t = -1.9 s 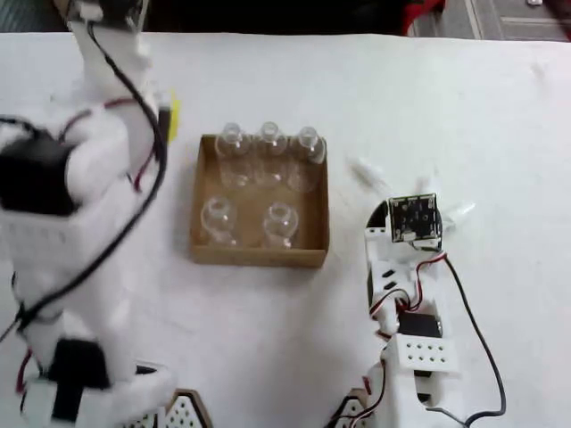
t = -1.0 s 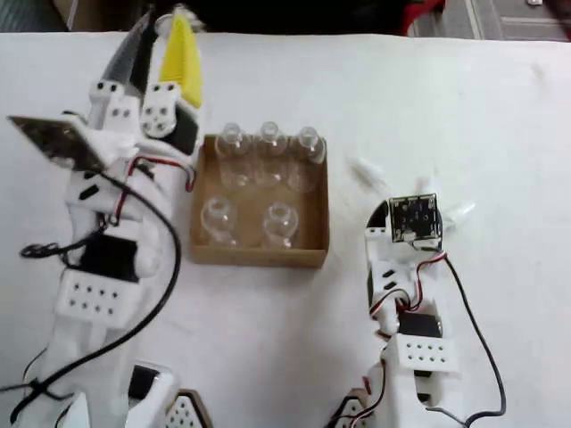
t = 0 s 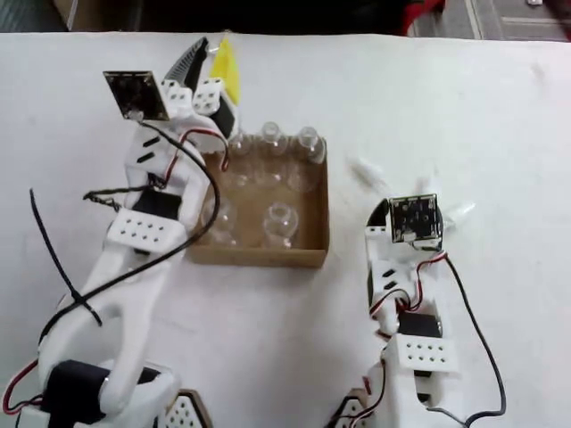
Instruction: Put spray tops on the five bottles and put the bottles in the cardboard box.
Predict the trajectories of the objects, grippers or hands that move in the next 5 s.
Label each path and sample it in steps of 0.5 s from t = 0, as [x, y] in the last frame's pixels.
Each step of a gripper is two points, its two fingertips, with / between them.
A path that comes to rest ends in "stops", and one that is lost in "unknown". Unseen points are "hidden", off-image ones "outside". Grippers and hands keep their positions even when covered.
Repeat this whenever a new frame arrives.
white spray top: [211, 55] [219, 77] [217, 93] [219, 102] [219, 103] [220, 107] [224, 121] [225, 124] [229, 133] stops
left gripper: [205, 37]/[225, 37] [214, 59]/[232, 59] [211, 74]/[228, 73] [213, 84]/[230, 84] [213, 85]/[229, 84] [214, 85]/[234, 85] [215, 87]/[247, 86] [204, 88]/[237, 86] [143, 105]/[182, 101] [70, 183]/[112, 172] [65, 259]/[95, 238]

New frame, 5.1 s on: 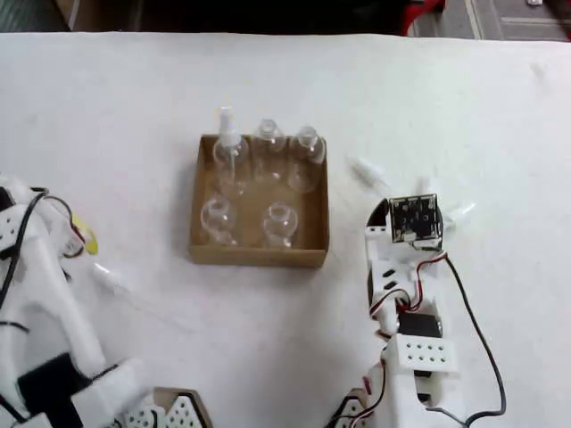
white spray top: [112, 282] [112, 282] [111, 282] [109, 283] [68, 223] [70, 187] [86, 144] [88, 157] [91, 169] [88, 144] [130, 131]
left gripper: [68, 275]/[95, 251] [85, 289]/[111, 267] [88, 285]/[110, 267] [92, 282]/[109, 267] [52, 219]/[69, 209] [46, 150]/[69, 142] [73, 122]/[102, 119] [75, 136]/[105, 135] [78, 149]/[108, 151] [73, 122]/[104, 122] [118, 103]/[147, 108]

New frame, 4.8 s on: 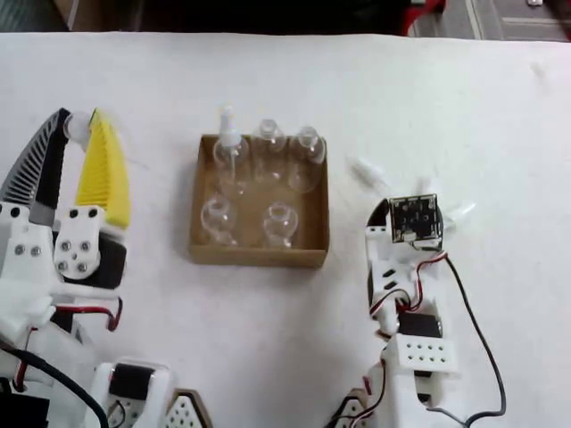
white spray top: [82, 131] [202, 132] [207, 142] [212, 141] [215, 141] [220, 152] [223, 159] [223, 159] [223, 160] [224, 163] [224, 168]
left gripper: [64, 109]/[96, 109] [198, 95]/[223, 106] [203, 109]/[227, 119] [206, 111]/[230, 121] [211, 111]/[235, 122] [216, 123]/[239, 133] [220, 130]/[242, 139] [220, 131]/[242, 140] [220, 132]/[243, 141] [221, 134]/[243, 143] [222, 140]/[244, 149]

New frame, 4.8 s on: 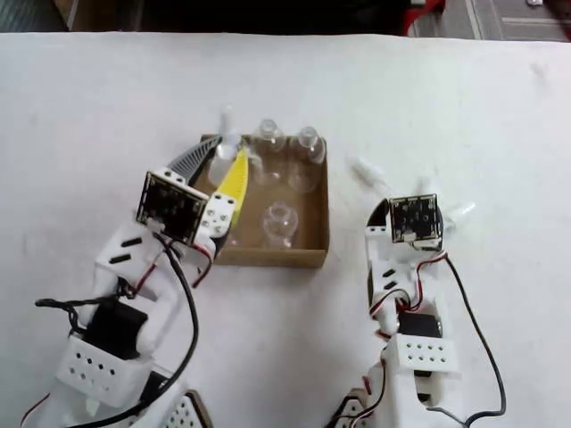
white spray top: [224, 165] [224, 172] [218, 178] [213, 180] [219, 189] [220, 193] stops
left gripper: [222, 136]/[244, 145] [222, 145]/[245, 153] [215, 153]/[237, 160] [208, 156]/[231, 164] [214, 163]/[240, 170] [175, 173]/[214, 182] [135, 185]/[162, 190] [120, 193]/[127, 193] [123, 193]/[128, 193] [140, 192]/[144, 193] [139, 189]/[143, 190]
right gripper: [385, 199]/[432, 200] [385, 199]/[432, 200] [385, 199]/[432, 200] [385, 199]/[432, 200] [385, 199]/[432, 200] [385, 199]/[432, 200] [385, 199]/[432, 200] [386, 199]/[428, 200] [386, 199]/[420, 200] stops

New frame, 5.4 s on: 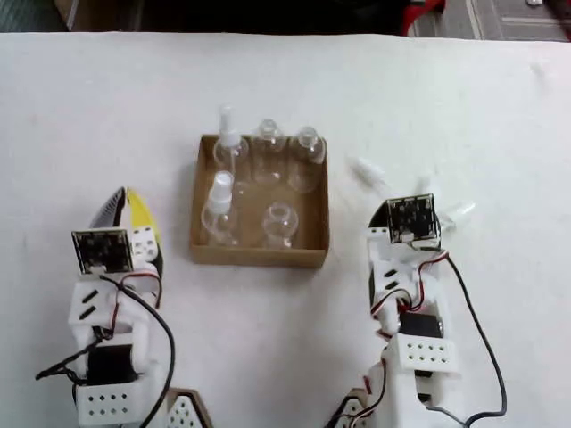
right gripper: [388, 200]/[419, 200] [390, 202]/[421, 202] [412, 207]/[442, 209] [429, 208]/[458, 212] [407, 187]/[434, 184] [376, 170]/[401, 159] [367, 173]/[390, 159] [361, 181]/[380, 165] [360, 181]/[375, 167] [375, 177]/[388, 167] [394, 171]/[410, 166]

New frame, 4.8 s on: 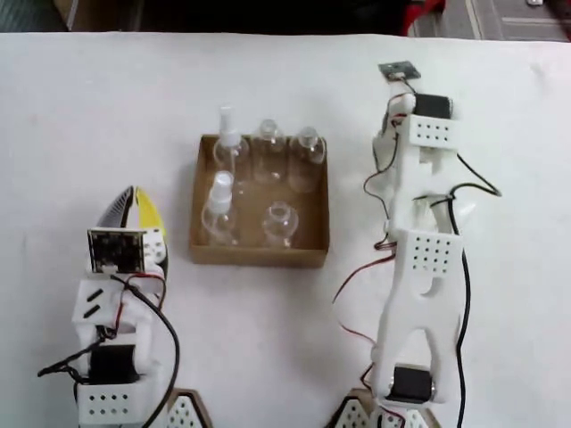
white spray top: hidden hidden hidden hidden hidden [466, 20] [437, 93] [381, 75] [274, 48] [251, 45] [251, 48]
right gripper: [394, 171]/[410, 166] [394, 170]/[410, 166] [396, 160]/[414, 157] [411, 113]/[430, 112] [426, 67]/[446, 67] [451, 9]/[482, 9] [421, 78]/[453, 84] [362, 55]/[393, 57] [257, 32]/[285, 26] [233, 29]/[259, 20] [234, 34]/[258, 24]

